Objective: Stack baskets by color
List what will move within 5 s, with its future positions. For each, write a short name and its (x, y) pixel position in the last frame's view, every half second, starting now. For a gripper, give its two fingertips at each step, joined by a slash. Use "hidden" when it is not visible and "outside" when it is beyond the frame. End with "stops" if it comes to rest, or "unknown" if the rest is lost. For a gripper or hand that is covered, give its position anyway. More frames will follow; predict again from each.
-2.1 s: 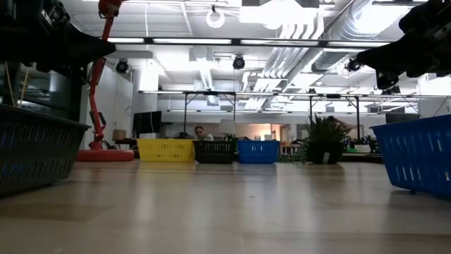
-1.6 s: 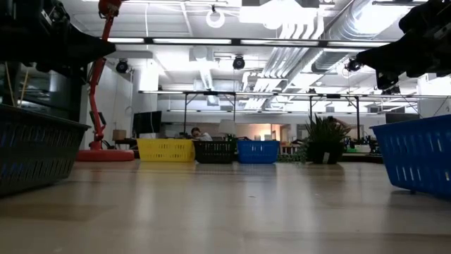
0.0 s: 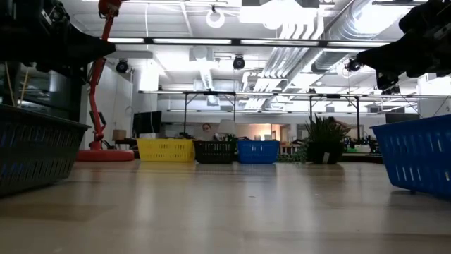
robot's left gripper: (119, 34)/(118, 34) (118, 34)/(118, 34) (119, 34)/(118, 34) (119, 34)/(118, 34) (119, 34)/(118, 34) (119, 34)/(118, 34) (119, 34)/(118, 34) (119, 34)/(118, 34) (119, 34)/(118, 34) (119, 33)/(119, 33) (119, 13)/(119, 13)

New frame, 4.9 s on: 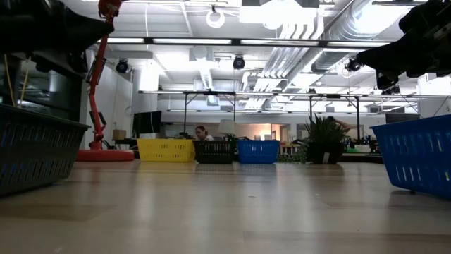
yellow plastic basket: (166, 150) (166, 150) (166, 150) (166, 150) (166, 150) (163, 144) (156, 115) (139, 75) (65, 43) hidden hidden
robot's left gripper: (117, 14)/(117, 14) (150, 19)/(152, 13) (175, 74)/(180, 71) (167, 119)/(166, 123) (163, 137)/(161, 143) (162, 139)/(161, 140) (155, 95)/(155, 95) (123, 65)/(123, 65) outside outside outside

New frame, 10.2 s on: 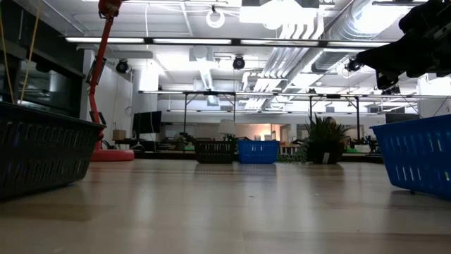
yellow plastic basket: hidden hidden hidden hidden hidden hidden hidden hidden hidden (420, 109) (314, 7)
robot's left gripper: outside outside outside outside (142, 3)/(142, 3) (142, 3)/(142, 3) (142, 3)/(142, 3) (152, 19)/(152, 19) (154, 16)/(154, 16) (156, 14)/(156, 14) (155, 10)/(155, 10)
robot's right gripper: (357, 58)/(357, 58) (357, 58)/(357, 58) (357, 58)/(357, 58) (354, 29)/(354, 29) (344, 30)/(343, 36) outside outside outside outside (429, 82)/(429, 82) outside

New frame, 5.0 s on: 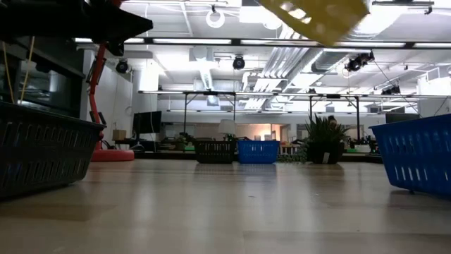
yellow plastic basket: (314, 7) (214, 25) (192, 34) (258, 18) (315, 11) (314, 11) (313, 11) (288, 17) (279, 41) (262, 62) (244, 79)
large black plastic basket: (46, 150) (46, 150) (46, 150) (46, 150) (51, 151) (75, 152) (99, 154) stops
robot's left gripper: (155, 10)/(155, 10) outside outside outside outside outside (94, 82)/(94, 82) outside outside (182, 6)/(184, 1) (208, 23)/(218, 21)
robot's right gripper: outside (208, 0)/(208, 0) (187, 9)/(187, 9) outside outside outside outside outside (271, 21)/(271, 21) (264, 40)/(264, 40) (248, 52)/(248, 52)

